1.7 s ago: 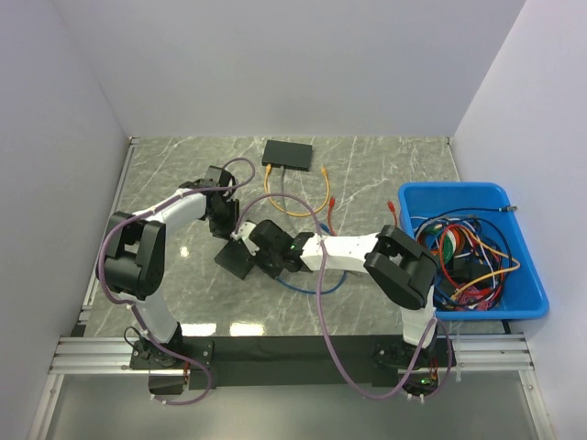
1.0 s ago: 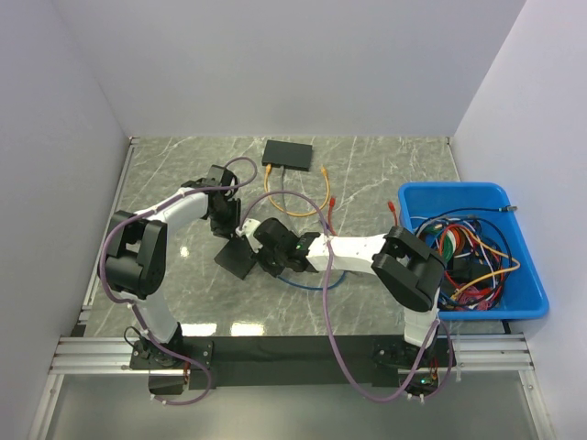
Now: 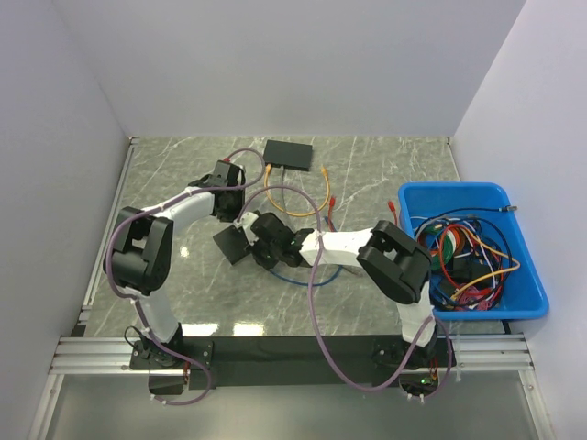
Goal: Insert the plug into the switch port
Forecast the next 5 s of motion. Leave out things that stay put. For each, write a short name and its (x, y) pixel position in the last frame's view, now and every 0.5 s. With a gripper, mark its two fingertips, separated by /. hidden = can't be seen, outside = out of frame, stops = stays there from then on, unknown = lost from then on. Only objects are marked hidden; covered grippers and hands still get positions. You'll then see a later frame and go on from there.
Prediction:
black network switch: (245, 237) (246, 237) (248, 236) (255, 230) (268, 221) (270, 225) (266, 234) stops
blue ethernet cable: (310, 259) (310, 258) (310, 257) (313, 255) (321, 248) (325, 248) (322, 256) (321, 257) stops
robot's left gripper: (238, 225)/(244, 225) (242, 220)/(248, 220) (244, 220)/(249, 220) (261, 229)/(265, 228) (256, 251)/(263, 249) (238, 232)/(247, 228) (241, 223)/(249, 220) (248, 224)/(254, 223) (255, 220)/(261, 218) (264, 218)/(269, 216) (267, 217)/(272, 215)
robot's right gripper: (258, 259)/(258, 259) (257, 253)/(257, 253) (257, 253)/(257, 253) (261, 248)/(261, 248) (277, 242)/(277, 242) (284, 245)/(284, 245) (277, 258)/(277, 258) (277, 258)/(277, 258) (273, 256)/(273, 256) stops

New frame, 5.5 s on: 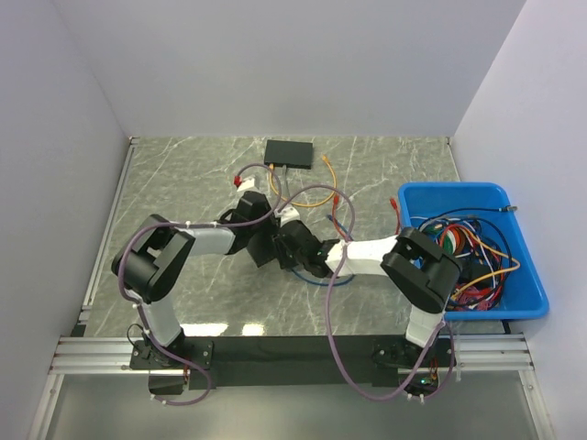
black network switch: (276, 239) (276, 246) (276, 248) (252, 255) (242, 259) stops
blue ethernet cable: (323, 259) (328, 262) (329, 262) (312, 265) (306, 268) stops
red ethernet cable: (366, 226) (366, 226) (366, 226) (366, 226) (366, 226) (366, 226) (366, 226) (366, 227) (363, 233) (337, 244) (318, 248)
robot's left gripper: (271, 223)/(276, 222) (267, 232)/(273, 230) (238, 236)/(249, 235) (200, 231)/(231, 226) (182, 215)/(213, 205) (188, 213)/(218, 204) (190, 215)/(219, 206) (192, 215)/(220, 207) (193, 215)/(221, 207) (228, 219)/(250, 214) (249, 220)/(261, 218)
robot's right gripper: (278, 255)/(288, 251) (283, 238)/(300, 234) (294, 237)/(311, 235) (262, 242)/(279, 239) (251, 245)/(267, 239) (315, 197)/(331, 199) (331, 207)/(340, 209) (334, 202)/(338, 203) (335, 210)/(335, 210) (296, 243)/(296, 243) (283, 239)/(283, 239)

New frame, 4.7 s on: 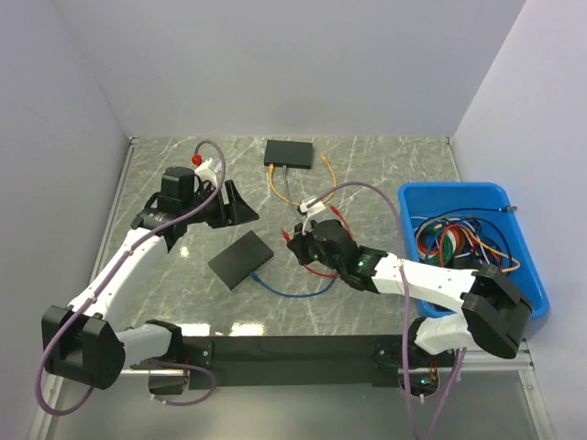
red ethernet cable: (324, 249) (314, 247) (304, 249) (298, 248) (296, 247) (294, 246) (294, 246) (293, 246) (298, 249) (312, 257) (322, 265)
robot's left gripper: (242, 218)/(257, 215) (251, 222)/(263, 219) (255, 223)/(265, 221) (257, 225)/(263, 224) (259, 225)/(259, 225) (258, 226)/(258, 226) (258, 226)/(258, 226) (257, 226)/(257, 226) (254, 227)/(257, 226) (229, 227)/(250, 221) (207, 220)/(231, 214)
robot's right gripper: (289, 244)/(289, 244) (280, 239)/(280, 239) (272, 246)/(272, 246) (264, 241)/(264, 241) (258, 241)/(266, 237) (257, 237)/(266, 233) (257, 237)/(264, 234) (256, 237)/(259, 235) (256, 237)/(258, 236) (280, 248)/(282, 247) (282, 272)/(284, 271)

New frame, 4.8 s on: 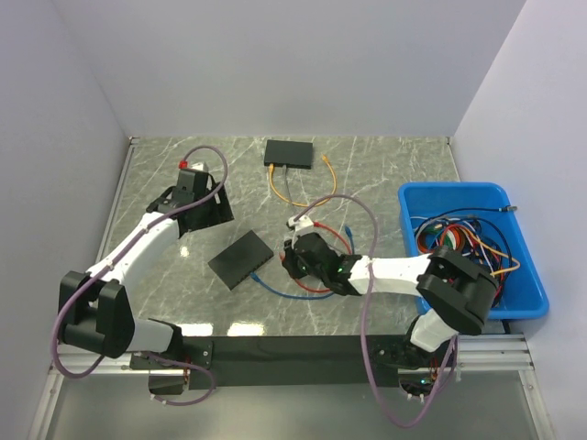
red ethernet cable: (323, 263) (319, 268) (314, 269) (314, 269) (313, 269) (312, 269) (311, 269) (311, 268) stops
robot's left gripper: (207, 223)/(231, 216) (214, 217)/(236, 213) (218, 234)/(239, 231) (217, 238)/(238, 236) stops
robot's right gripper: (284, 263)/(286, 262) (277, 273)/(278, 272) (268, 272)/(270, 271) (268, 271)/(270, 270) (270, 271)/(272, 270) (269, 270)/(270, 269) (267, 271)/(269, 270) (269, 268)/(271, 267) (273, 265)/(275, 264) stops

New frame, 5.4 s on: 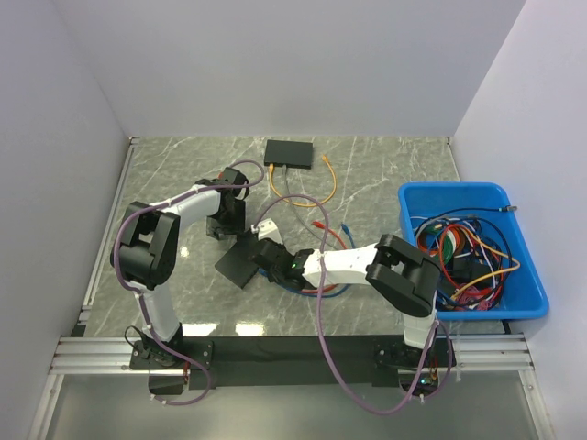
black network switch: (244, 258) (245, 258) (246, 258) (242, 262) (242, 262) (243, 259) (242, 257) (242, 256) (241, 255) (247, 250) (271, 252)
blue ethernet cable: (314, 269) (314, 269) (315, 261) (309, 266) (309, 266) (314, 257) (313, 254) (313, 251) (313, 249) (317, 241) (337, 234)
red ethernet cable: (313, 265) (313, 264) (315, 254) (313, 252) (312, 252) (310, 246) (309, 245) (308, 243) (307, 242) (311, 232) (323, 225)
robot's left gripper: (219, 238)/(237, 238) (220, 237)/(237, 238) (222, 236)/(239, 239) (223, 236)/(239, 239) (222, 236)/(238, 239) (220, 235)/(235, 238) (220, 235)/(234, 238) (219, 235)/(232, 238) (218, 236)/(231, 239) (222, 239)/(234, 241) (240, 245)/(253, 246)
robot's right gripper: (273, 266)/(274, 265) (274, 264)/(276, 263) (277, 262)/(279, 261) (272, 268)/(273, 266) (273, 265)/(274, 264) (274, 258)/(276, 257) (274, 256)/(275, 255) (271, 254)/(272, 253) (269, 251)/(270, 250) (271, 243)/(272, 242) (242, 225)/(242, 225)

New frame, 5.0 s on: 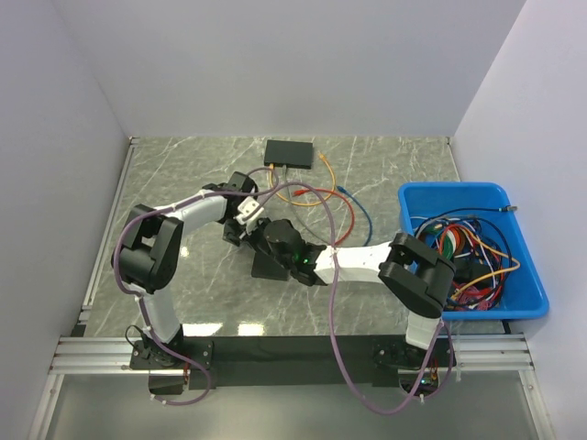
black network switch: (272, 252) (272, 252) (272, 252) (263, 252) (250, 251) (242, 249) stops
blue ethernet cable: (338, 234) (338, 234) (338, 234) (332, 234) (310, 266) (285, 312) stops
red ethernet cable: (324, 225) (324, 225) (324, 225) (318, 224) (308, 259) (293, 299) stops
robot's left gripper: (240, 245)/(253, 246) (234, 244)/(252, 244) (223, 238)/(242, 238) (222, 239)/(242, 238) (219, 234)/(237, 234) (219, 231)/(237, 230) (205, 228)/(224, 226) (192, 209)/(212, 205) (179, 191)/(201, 186) (144, 192)/(173, 189) (145, 209)/(175, 205)
robot's right gripper: (242, 225)/(242, 225) (254, 220)/(265, 213) (280, 254)/(293, 250) (270, 268)/(282, 266) (239, 271)/(250, 269) (214, 270)/(224, 268) (216, 262)/(228, 258) (245, 248)/(258, 243) (325, 263)/(337, 259) (371, 261)/(384, 260) (392, 256)/(407, 255)

